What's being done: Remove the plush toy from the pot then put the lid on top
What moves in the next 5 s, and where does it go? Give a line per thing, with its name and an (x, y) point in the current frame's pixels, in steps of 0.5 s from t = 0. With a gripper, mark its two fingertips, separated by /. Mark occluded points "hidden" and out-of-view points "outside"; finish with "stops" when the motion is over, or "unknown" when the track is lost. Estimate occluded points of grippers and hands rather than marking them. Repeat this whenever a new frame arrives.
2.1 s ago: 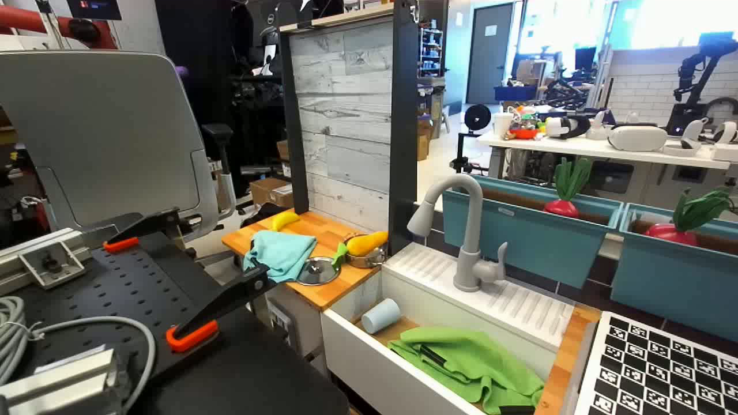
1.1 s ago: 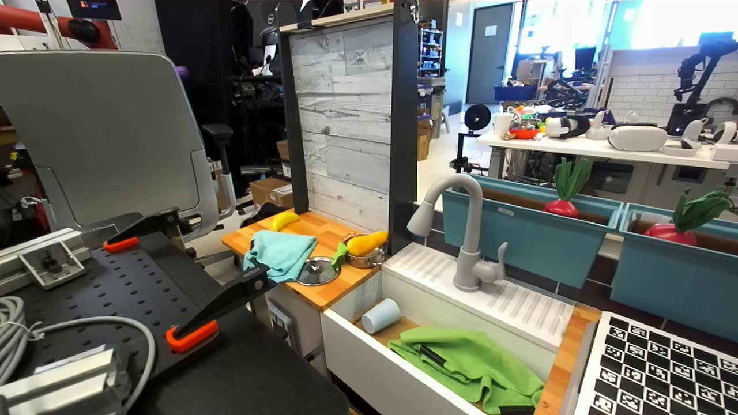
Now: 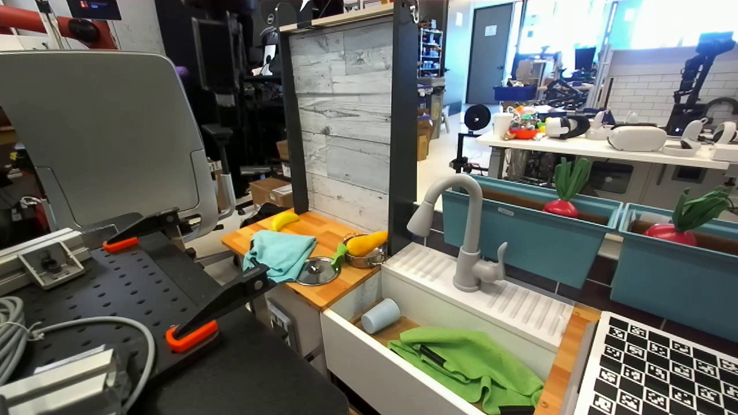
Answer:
orange plush carrot with green leaves: (361, 246) (361, 246) (361, 246) (361, 246) (361, 252) (362, 252) (359, 248) (341, 234) (295, 222) (266, 229) (265, 244)
gripper: (229, 122)/(236, 108) (302, 190)/(314, 171) (344, 239)/(356, 219) (353, 253)/(361, 234) (358, 257)/(361, 245) (361, 252)/(361, 250) (358, 250)/(358, 249) (340, 231)/(340, 229) (287, 215)/(287, 214) (257, 231)/(257, 230) (260, 245)/(257, 236)

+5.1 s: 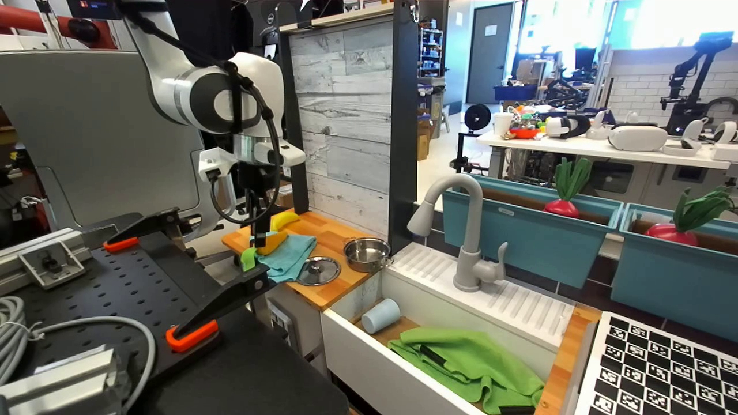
round steel lid with knob: (316, 271) (316, 271) (316, 271) (316, 271) (315, 271) (314, 271) (311, 269) (308, 267) (313, 259) (340, 231) (359, 228)
gripper: (260, 245)/(256, 235) (259, 235)/(253, 218) (288, 230)/(289, 209) (304, 259)/(309, 236) (311, 279)/(318, 256) (309, 276)/(312, 264) (313, 269)/(314, 264) (303, 274)/(303, 270) (309, 257)/(310, 253) (336, 231)/(337, 226) (357, 228)/(358, 223)

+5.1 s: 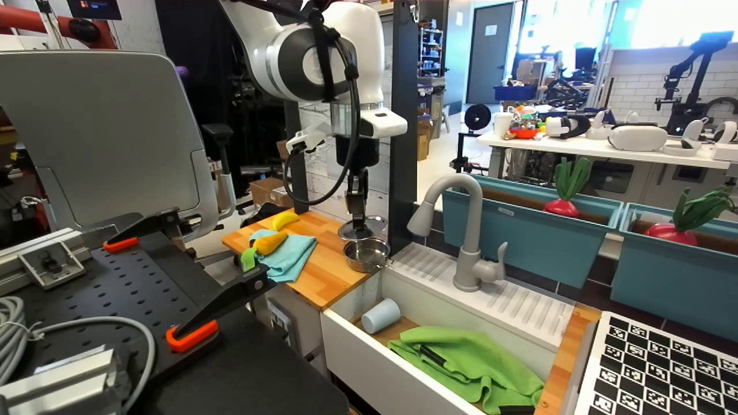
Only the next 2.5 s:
round steel lid with knob: (362, 228) (363, 242) (365, 248) stops
gripper: (358, 229)/(359, 224) (359, 242)/(360, 238) (361, 249)/(362, 244) (362, 251)/(364, 242) (359, 253)/(365, 233) (330, 248)/(335, 227)

